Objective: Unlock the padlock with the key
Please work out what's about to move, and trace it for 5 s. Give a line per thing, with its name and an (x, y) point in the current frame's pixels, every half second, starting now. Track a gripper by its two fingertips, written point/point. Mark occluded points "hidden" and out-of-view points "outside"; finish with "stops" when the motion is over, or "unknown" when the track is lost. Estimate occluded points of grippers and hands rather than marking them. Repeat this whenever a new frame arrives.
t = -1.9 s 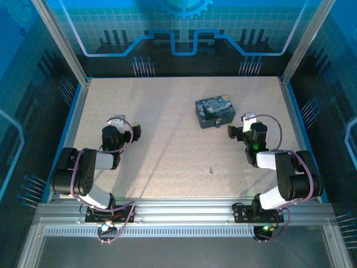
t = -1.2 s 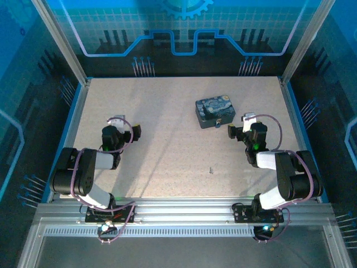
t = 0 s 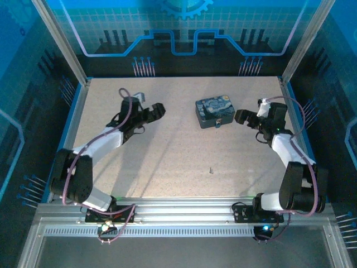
blue Starry Night tin box: (215, 112) (215, 112) (215, 112) (210, 115) (202, 120) (194, 124) (191, 126) stops
small blue padlock: (218, 124) (218, 124) (217, 124) (211, 128) (201, 133) (191, 138) (187, 140) stops
robot's left gripper: (147, 114)/(162, 108) (185, 113)/(198, 107) (194, 115)/(205, 109) (193, 115)/(204, 109) (176, 122)/(188, 115) (162, 119)/(175, 111) (161, 136)/(175, 130) (162, 148)/(176, 142) stops
robot's right gripper: (237, 114)/(252, 118) (231, 105)/(242, 110) (224, 102)/(233, 107) (219, 110)/(227, 114) (202, 126)/(211, 128) (207, 125)/(219, 126) (206, 162)/(219, 160) (208, 174)/(218, 172) (209, 173)/(216, 172) (211, 172)/(215, 172) (212, 171)/(213, 171)

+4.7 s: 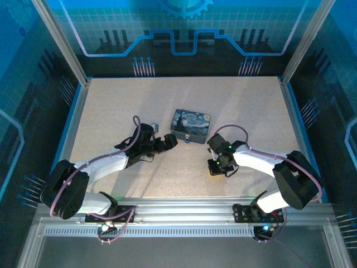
small silver key: hidden hidden (203, 154) (198, 144) (198, 143) (199, 142) (198, 139) stops
robot's left gripper: (162, 148)/(176, 142) (160, 148)/(175, 142) (170, 146)/(182, 140) (190, 138)/(198, 135) (197, 140)/(200, 139) (198, 137)/(198, 137) (197, 134)/(198, 134) (197, 134)/(198, 134) (197, 133)/(197, 133) (197, 132)/(197, 132) (186, 130)/(196, 130)
robot's right gripper: (212, 172)/(215, 172) (212, 170)/(212, 170) (205, 155)/(205, 155) (201, 146)/(201, 146) (200, 145)/(200, 145) (202, 143)/(203, 142) (205, 136)/(207, 135) (197, 142)/(199, 140) (197, 140)/(198, 139) (199, 139)/(199, 139) (201, 141)/(201, 141)

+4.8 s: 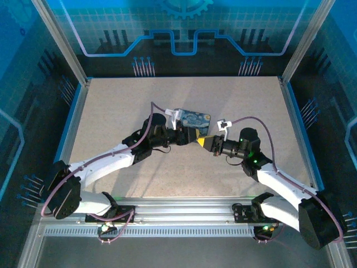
small silver key: (197, 139) (199, 135) (198, 124) (197, 122) (194, 125) (193, 127) (193, 127) (193, 127) (193, 127) (192, 128) (195, 128)
robot's left gripper: (193, 132)/(199, 133) (170, 134)/(183, 133) (170, 141)/(182, 138) (170, 143)/(182, 141) (171, 142)/(182, 142) (173, 142)/(184, 143) (175, 140)/(185, 141) (178, 140)/(185, 141) (181, 141)/(185, 141) (182, 141)/(185, 141) (183, 144)/(186, 144)
robot's right gripper: (199, 140)/(199, 140) (202, 137)/(202, 137) (200, 124)/(200, 124) (199, 124)/(199, 124) (195, 127)/(195, 127) (194, 128)/(194, 128) (194, 128)/(194, 128) (194, 128)/(194, 128) (194, 128)/(194, 128) (193, 129)/(193, 129) (198, 126)/(198, 126)

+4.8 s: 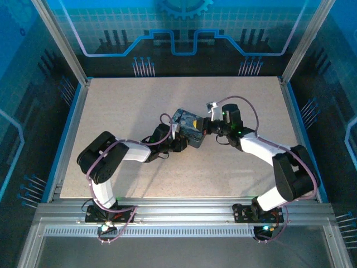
small silver key: (193, 122) (198, 137) (197, 148) (196, 150) (195, 149) (195, 148) (195, 148) (195, 147) (194, 146) stops
robot's right gripper: (195, 123)/(195, 123) (201, 138)/(201, 138) (200, 151)/(200, 151) (198, 151)/(198, 151) (198, 151)/(198, 151) (198, 150)/(198, 150) (198, 150)/(198, 150) (198, 149)/(198, 149) (197, 148)/(197, 148) stops

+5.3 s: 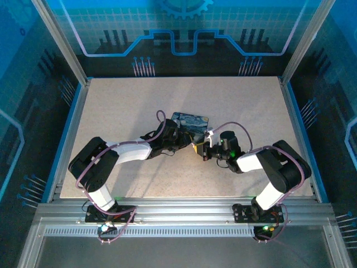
robot's left gripper: (188, 142)/(191, 141) (188, 142)/(190, 140) (188, 141)/(191, 140) (188, 139)/(190, 138) (189, 137)/(191, 136) (189, 138)/(191, 137) (189, 146)/(192, 144) (181, 151)/(188, 147) (183, 150)/(189, 144) (182, 147)/(187, 142) (175, 145)/(180, 139)
robot's right gripper: (195, 146)/(195, 146) (195, 145)/(195, 145) (195, 145)/(195, 145) (194, 143)/(194, 143) (194, 139)/(194, 138) (194, 140)/(194, 140) (194, 149)/(194, 149) (192, 150)/(192, 150) (192, 151)/(192, 151) (191, 150)/(191, 150) (190, 148)/(190, 148)

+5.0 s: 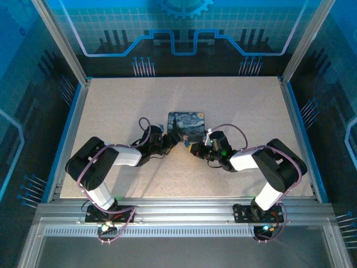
robot's left gripper: (175, 145)/(180, 139) (180, 149)/(185, 143) (181, 148)/(186, 142) (184, 145)/(187, 140) (186, 143)/(187, 141) stops
robot's right gripper: (190, 148)/(190, 148) (190, 149)/(190, 149) (190, 149)/(190, 149) (189, 148)/(189, 148) (189, 147)/(190, 148) (196, 144)/(202, 146) (197, 143)/(212, 133) (191, 156)/(198, 138) (190, 156)/(193, 144) (191, 151)/(192, 143) (191, 148)/(192, 144)

